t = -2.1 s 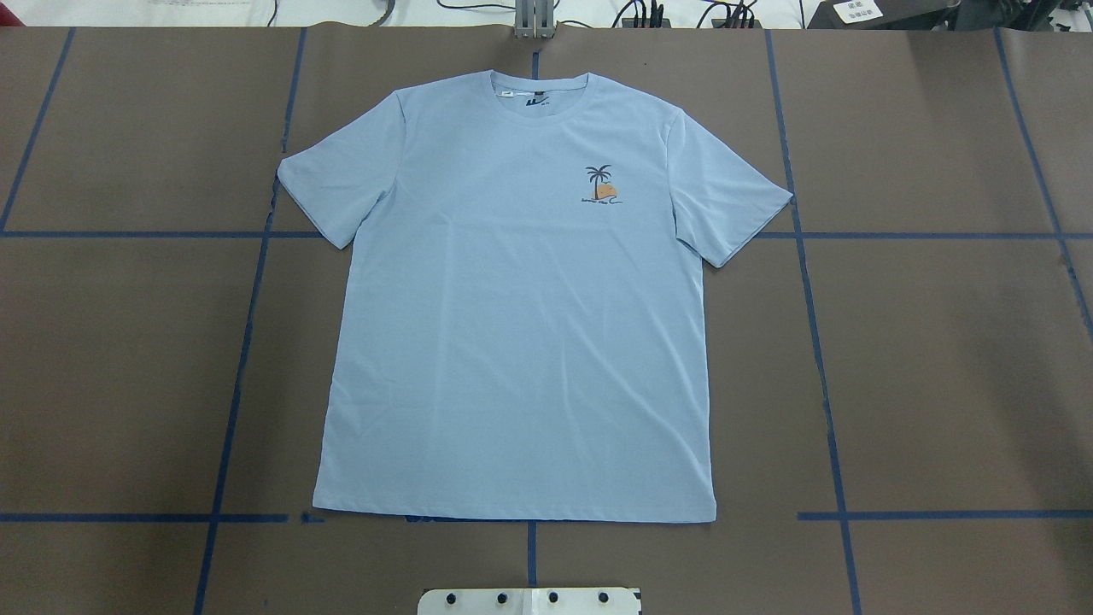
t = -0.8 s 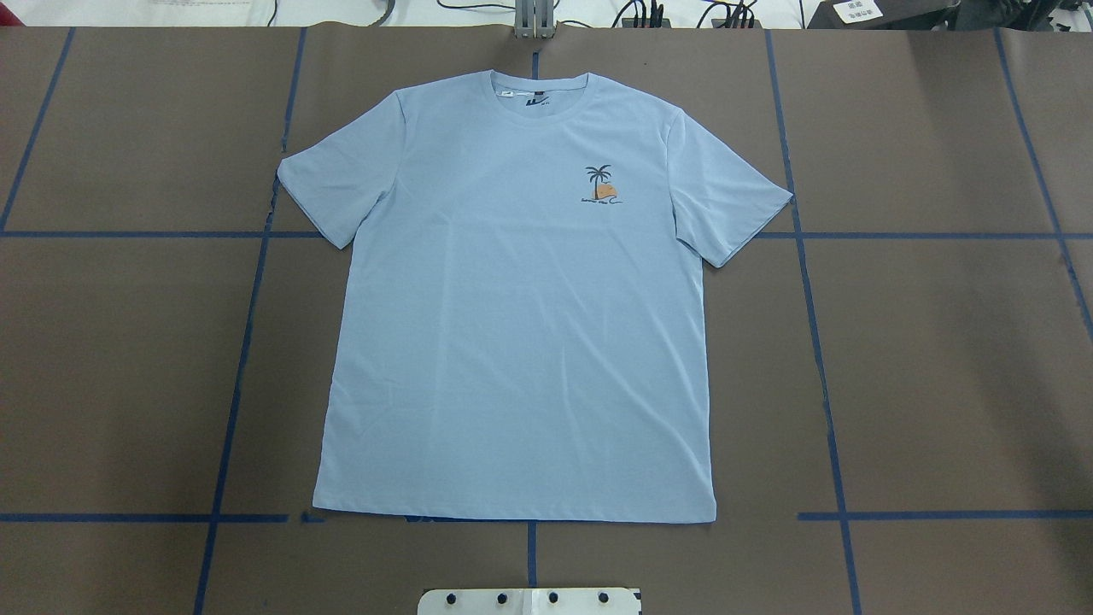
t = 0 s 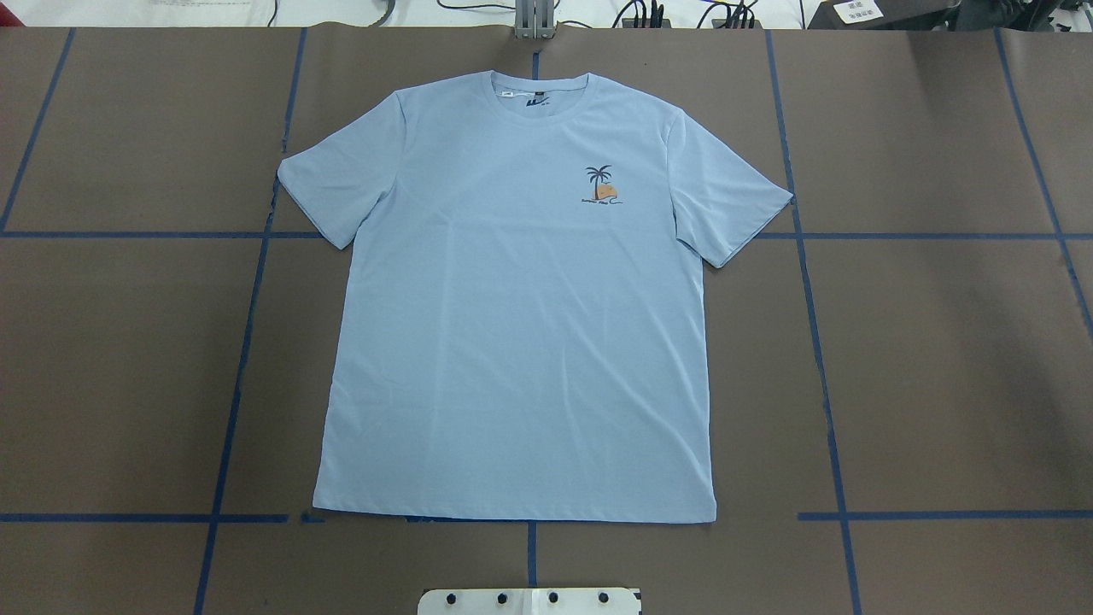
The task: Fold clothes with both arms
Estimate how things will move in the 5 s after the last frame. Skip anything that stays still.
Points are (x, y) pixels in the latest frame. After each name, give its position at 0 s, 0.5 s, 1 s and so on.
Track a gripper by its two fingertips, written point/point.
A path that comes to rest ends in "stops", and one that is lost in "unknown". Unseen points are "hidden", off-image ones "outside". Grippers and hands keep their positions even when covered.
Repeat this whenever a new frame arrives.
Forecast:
robot's right gripper: outside (950, 96)/(1014, 89) (823, 111)/(883, 110) (780, 141)/(837, 144) (768, 188)/(819, 186) (777, 194)/(812, 193) (776, 195)/(806, 194) (772, 192)/(796, 192) (781, 193)/(787, 193) (766, 175)/(766, 175) (684, 152)/(684, 152)

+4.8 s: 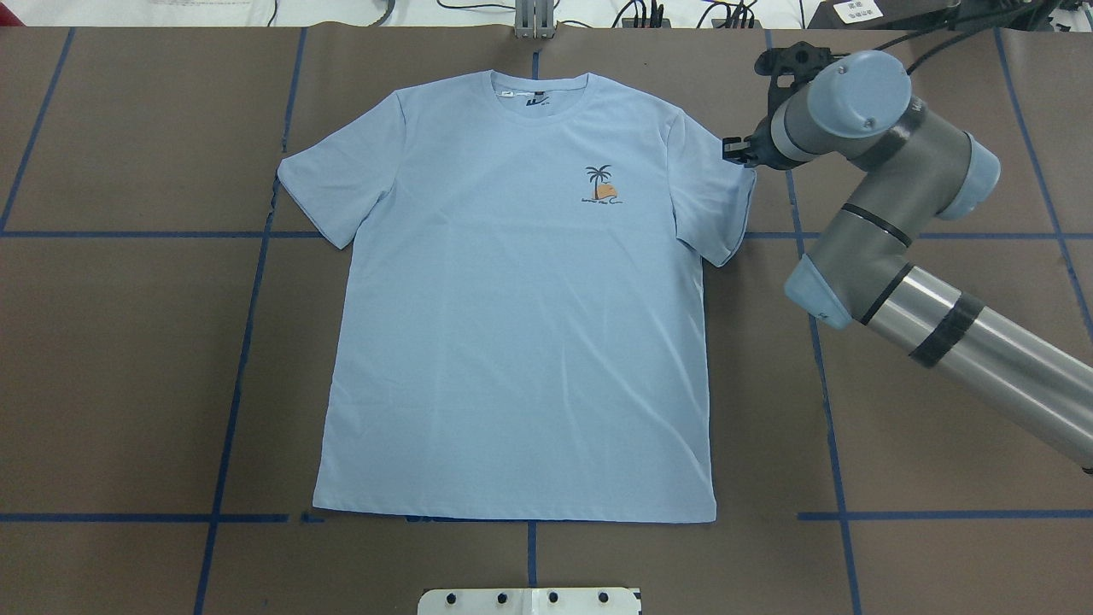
robot's left gripper: outside outside outside outside outside (116, 78)/(176, 101) (218, 121)/(271, 125) (264, 151)/(299, 151) (276, 166)/(304, 168) (279, 165)/(300, 166) (297, 152)/(298, 152)
robot's right gripper: (720, 154)/(720, 154) (636, 159)/(636, 159) (611, 174)/(613, 175) (583, 143)/(634, 147) (654, 73)/(719, 74) (824, 31)/(889, 27) (931, 31)/(995, 27) (942, 37)/(1006, 33) stops

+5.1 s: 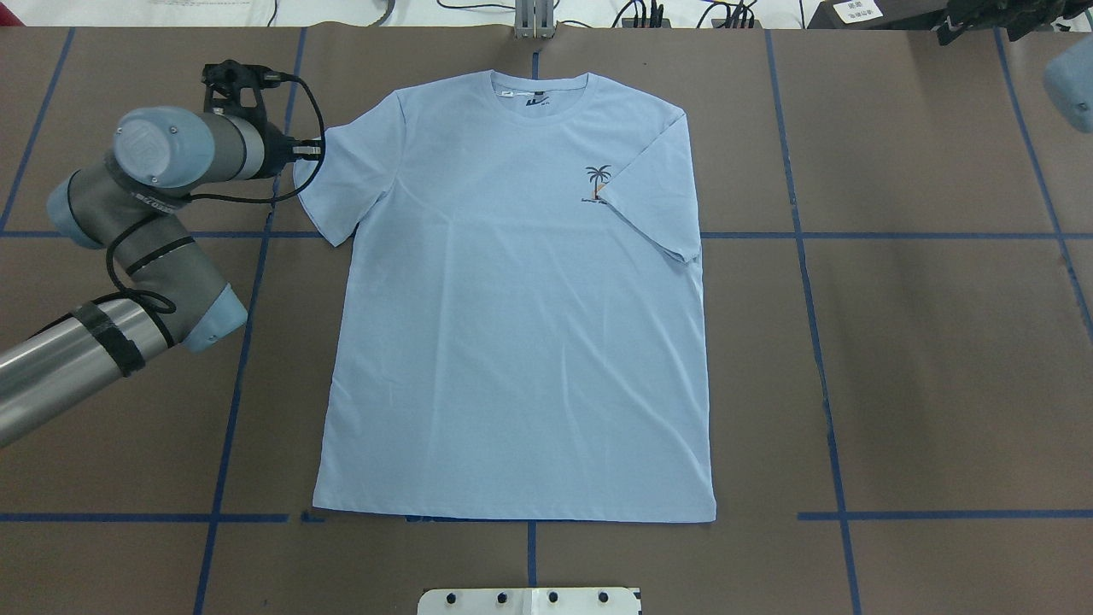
robot's left gripper: (306, 150)/(307, 150) (388, 163)/(390, 164) (430, 163)/(431, 163) (432, 159)/(445, 159) (402, 165)/(461, 170) (379, 195)/(442, 201) (340, 301)/(404, 303) (301, 422)/(367, 420) (293, 496)/(348, 493) (308, 510)/(345, 507) (311, 507)/(348, 505)
robot's right gripper: (943, 38)/(1008, 34) (940, 38)/(1005, 34) (930, 43)/(994, 39) (924, 47)/(988, 42) (898, 62)/(961, 61) (838, 149)/(906, 157) (775, 294)/(845, 315) (738, 403)/(807, 432) (736, 419)/(804, 449) stops

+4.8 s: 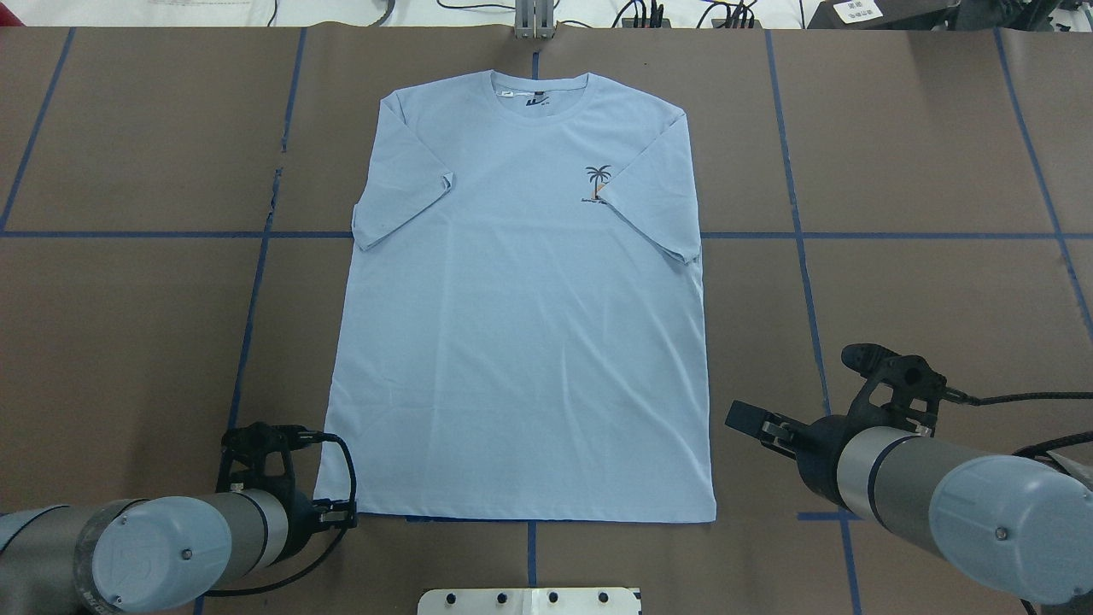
robot's left gripper: (312, 508)/(349, 506) (311, 504)/(343, 502) (319, 499)/(333, 499) (332, 492)/(332, 492) (355, 477)/(356, 477) (359, 472)/(360, 472) (362, 472)/(363, 472) stops
robot's right gripper: (736, 416)/(804, 446) (736, 416)/(803, 446) (735, 416)/(803, 446) (733, 423)/(799, 452) (718, 471)/(777, 501) (683, 491)/(728, 518) (686, 495)/(731, 522) (691, 499)/(725, 520) (694, 500)/(723, 517) (707, 501)/(708, 502) (738, 492)/(739, 493)

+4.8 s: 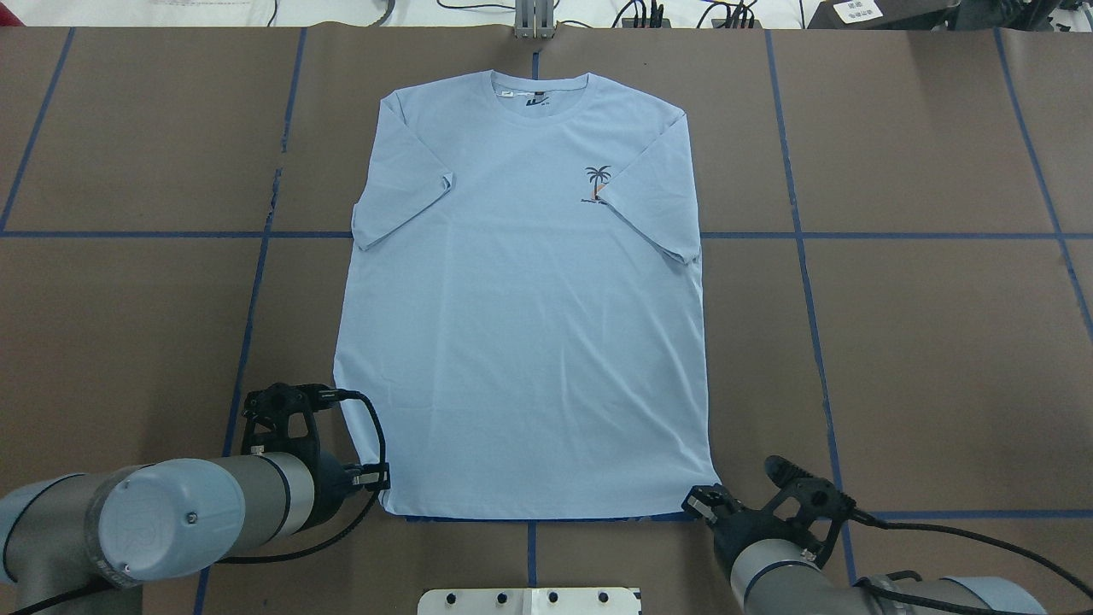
light blue T-shirt: (528, 304) (533, 300) (539, 296) (545, 292) (541, 272) (541, 263) stops
robot's left gripper: (370, 472)/(370, 472) (337, 502)/(337, 502) (288, 494)/(289, 494) (309, 328)/(310, 328) (320, 193)/(321, 193) (359, 151)/(360, 151) (378, 143)/(379, 143) (383, 160)/(384, 160) (373, 168)/(396, 171) (336, 177)/(394, 188) (306, 269)/(365, 278)
robot's right gripper: (717, 492)/(718, 492) (781, 516)/(783, 516) (816, 494)/(818, 495) (794, 373)/(796, 374) (772, 249)/(774, 249) (746, 194)/(747, 195) (717, 177)/(718, 177) (716, 182)/(717, 183) (693, 172)/(717, 181) (674, 155)/(733, 174) (681, 157)/(741, 175)

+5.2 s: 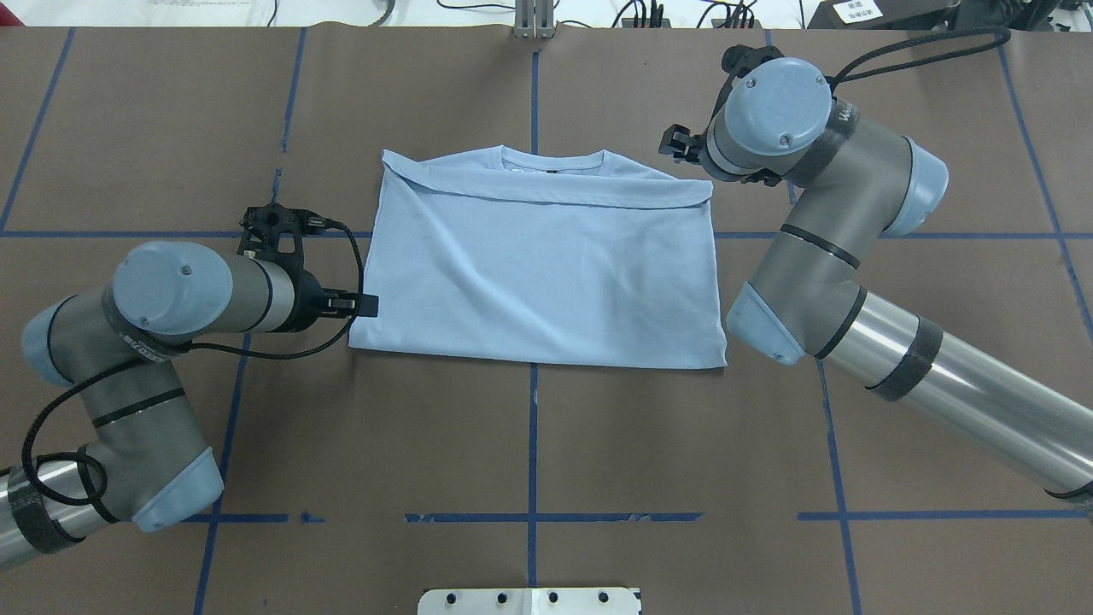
light blue T-shirt: (538, 261) (538, 261) (538, 261) (538, 261) (527, 255) (501, 241) (454, 209) (432, 191) stops
robot's left gripper: (316, 302)/(372, 307) (343, 325)/(368, 326) (348, 332)/(372, 333) (354, 332)/(366, 332) (352, 319)/(353, 319) (297, 219)/(297, 219) (285, 98)/(286, 98) (265, 73)/(281, 79) (250, 69)/(307, 88) stops
robot's right gripper: (682, 158)/(742, 176) (682, 158)/(743, 176) (683, 159)/(744, 176) (684, 159)/(745, 176) (683, 158)/(744, 176) (682, 157)/(743, 176) (681, 154)/(742, 172) (658, 151)/(718, 170) (588, 158)/(638, 180) (546, 189)/(583, 204) (548, 207)/(580, 219)

